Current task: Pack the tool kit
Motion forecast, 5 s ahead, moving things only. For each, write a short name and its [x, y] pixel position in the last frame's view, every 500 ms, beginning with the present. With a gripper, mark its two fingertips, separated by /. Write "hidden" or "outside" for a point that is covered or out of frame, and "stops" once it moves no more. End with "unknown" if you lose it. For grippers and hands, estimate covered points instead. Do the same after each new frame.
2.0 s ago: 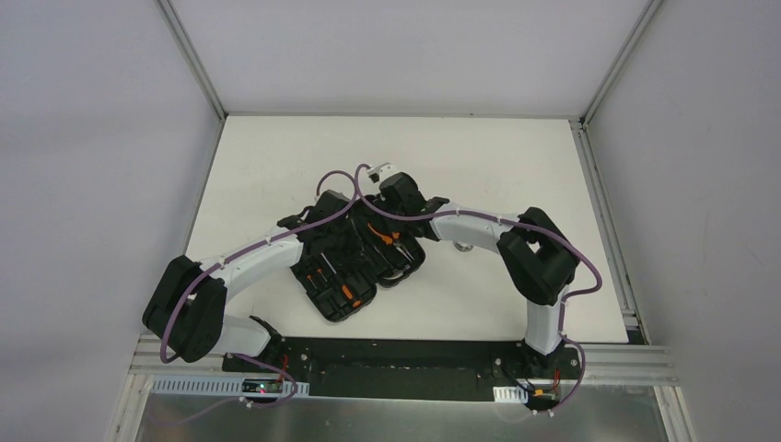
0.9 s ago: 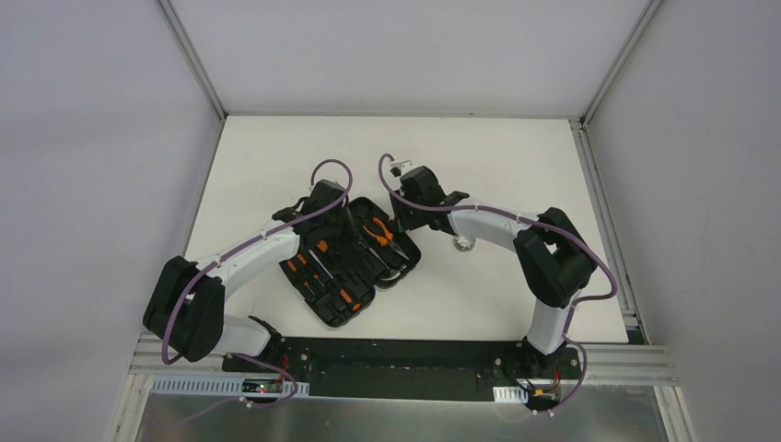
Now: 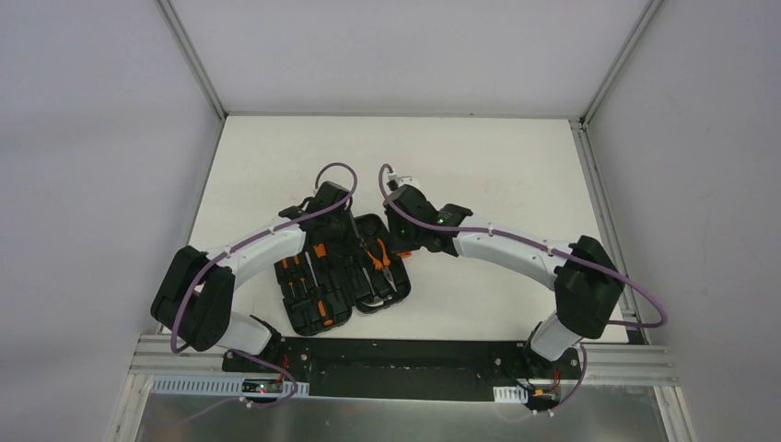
robot's right gripper: [391, 244]/[396, 243] [387, 265]/[389, 264] [388, 267]/[388, 267] [389, 271]/[390, 271] [391, 251]/[392, 251] [384, 238]/[385, 238] [381, 237]/[381, 237] [383, 241]/[383, 241] [394, 227]/[400, 226] [452, 223]/[469, 225] [459, 230]/[479, 234]

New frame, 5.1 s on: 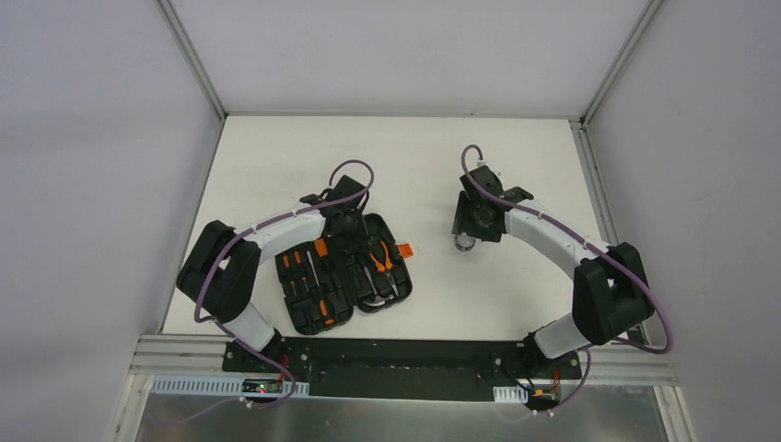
small black tape roll: [464, 243] [464, 243] [461, 241] [444, 224] [417, 202] [402, 199] [396, 201] [395, 204] [395, 206] [387, 212] [376, 220]
robot's left gripper: [367, 251]/[371, 250] [335, 219]/[363, 210] [310, 226]/[345, 218] [339, 215]/[369, 218] [372, 190]/[389, 223] [396, 188]/[405, 227] [397, 187]/[405, 222] [392, 184]/[402, 225] [396, 191]/[402, 219] [390, 197]/[398, 219] [367, 205]/[381, 217]
robot's right gripper: [459, 232]/[482, 237] [455, 239]/[481, 245] [455, 238]/[473, 242] [437, 217]/[453, 221] [411, 196]/[418, 201] [395, 198]/[398, 204] [392, 198]/[393, 204] [392, 203]/[393, 208] [392, 205]/[392, 210] [397, 205]/[400, 212] [440, 216]/[458, 222]

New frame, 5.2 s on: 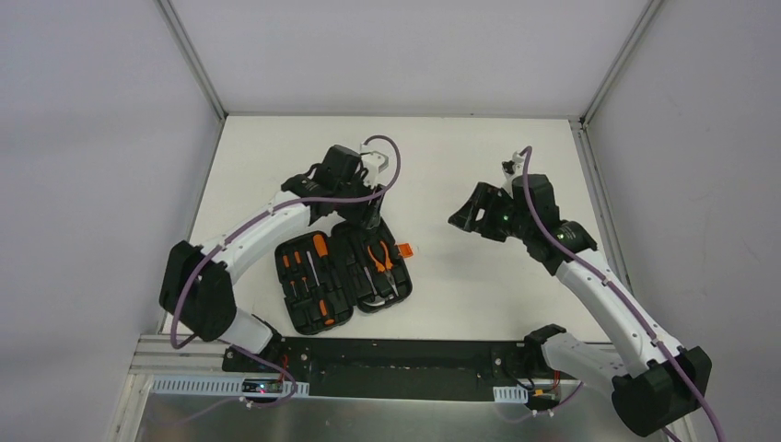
small black tape roll: [371, 223] [367, 225] [371, 226] [371, 226] [371, 226] [374, 227] [382, 229] [388, 232] [388, 232] [388, 232] hidden
robot's left gripper: [363, 212]/[378, 220] [364, 219]/[380, 226] [361, 222]/[382, 231] [356, 209]/[379, 216] [352, 217]/[360, 216] [361, 218]/[365, 217] [365, 221]/[366, 221] [381, 227]/[382, 227] stops
robot's right gripper: [451, 219]/[471, 225] [459, 227]/[481, 232] [459, 228]/[481, 233] [441, 228]/[458, 232] [389, 216]/[394, 215] [376, 218]/[379, 217] [377, 220]/[380, 220] [389, 230]/[400, 228] [390, 232]/[395, 231] stops

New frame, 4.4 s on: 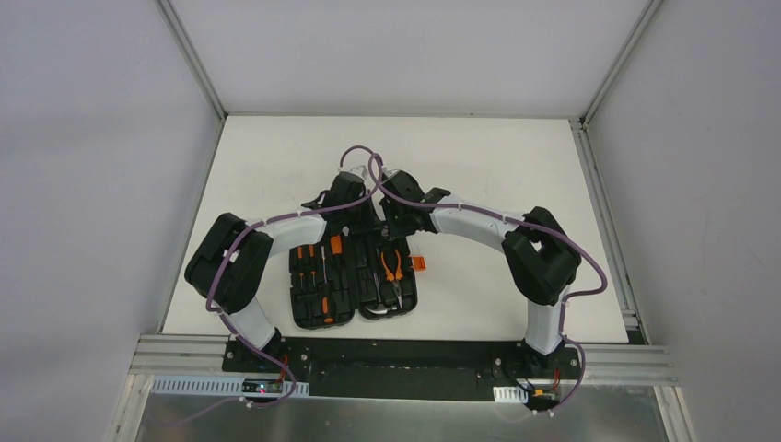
black tool kit case: [353, 274] [353, 274] [352, 276] [351, 277] [355, 274] [376, 257] [385, 251] [387, 250] [387, 246] [400, 240] [399, 246]
small black tape roll: [388, 232] hidden hidden [388, 236] [392, 233] [413, 220] [427, 218] [430, 217] [430, 216] [428, 213] hidden
robot's left gripper: [382, 228]/[383, 228] [381, 231]/[381, 231] [370, 233]/[387, 230] [306, 219]/[337, 209] [278, 266]/[309, 250] [285, 269]/[315, 252] [311, 258]/[335, 239] [328, 243]/[349, 224] [334, 236]/[352, 220] [346, 214]/[365, 201] [393, 230]/[413, 221]
robot's right gripper: [390, 235]/[394, 234] [390, 238]/[393, 237] [390, 241]/[399, 238] [397, 240]/[409, 239] [398, 246]/[404, 246] [420, 229]/[425, 229] [441, 216]/[454, 218] [437, 230]/[446, 234] [433, 227]/[441, 230] [435, 224]/[442, 228] [417, 233]/[424, 236]

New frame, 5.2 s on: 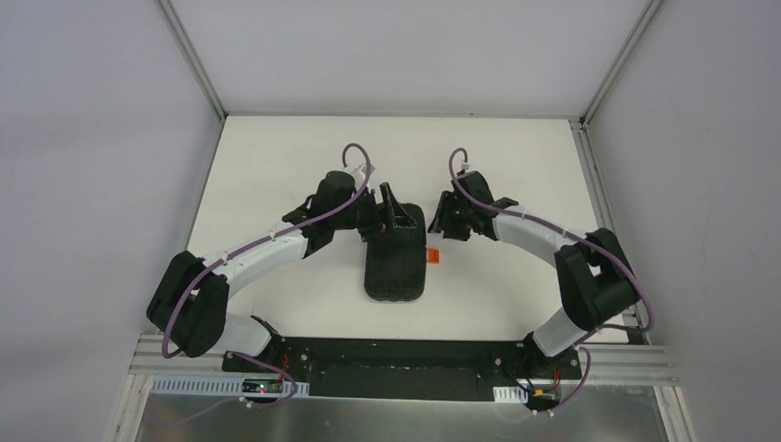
black tool kit case: [395, 252] [396, 252] [397, 253] [399, 253] [400, 253] [400, 253] [400, 253] [392, 252] [381, 251] [375, 252] [369, 254]
robot's left gripper: [396, 231]/[416, 222] [376, 226]/[406, 224] [372, 241]/[404, 248] [373, 242]/[404, 249] [373, 241]/[404, 249] [373, 241]/[404, 249] [367, 241]/[398, 248] [363, 242]/[393, 248] [350, 238]/[380, 241] [338, 240]/[370, 246] [344, 244]/[375, 255]
robot's right gripper: [430, 229]/[443, 233] [452, 221]/[471, 230] [435, 239]/[449, 252] [433, 238]/[442, 249] [428, 237]/[432, 242] [416, 242]/[421, 248] [434, 237]/[448, 245] [421, 239]/[437, 242] [411, 237]/[421, 241] [404, 252]/[412, 257] [402, 242]/[412, 246]

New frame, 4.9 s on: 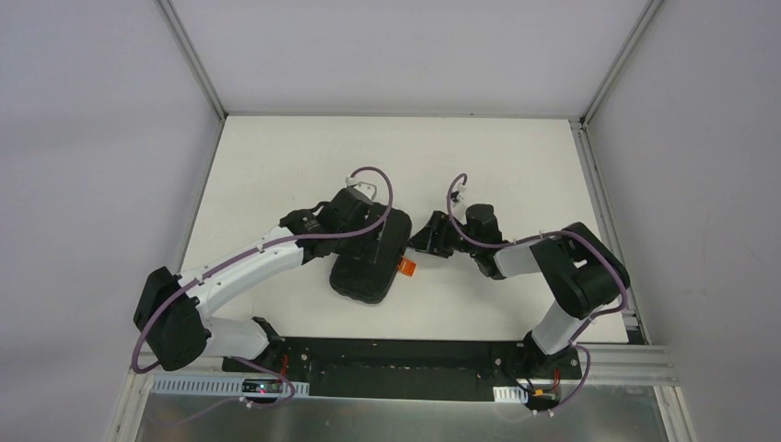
black tool kit case: [370, 254] [367, 254] [365, 254] [364, 254] [364, 254] [361, 255] [358, 265] stops
robot's left gripper: [342, 242]/[374, 252] [352, 254]/[376, 263] [354, 255]/[375, 262] [354, 256]/[374, 262] [354, 255]/[375, 262] [348, 250]/[379, 264] [380, 247]/[412, 265] [375, 249]/[406, 265] [376, 249]/[391, 256] [370, 247]/[386, 253] [364, 247]/[380, 251]
robot's right gripper: [404, 243]/[414, 247] [394, 249]/[403, 252] [394, 253]/[401, 257] [393, 243]/[397, 247] [394, 247]/[395, 247] [392, 243]/[392, 243] [389, 248]/[389, 249] [390, 250]/[390, 250] [389, 249]/[390, 249] [387, 248]/[394, 251] [387, 252]/[396, 259]

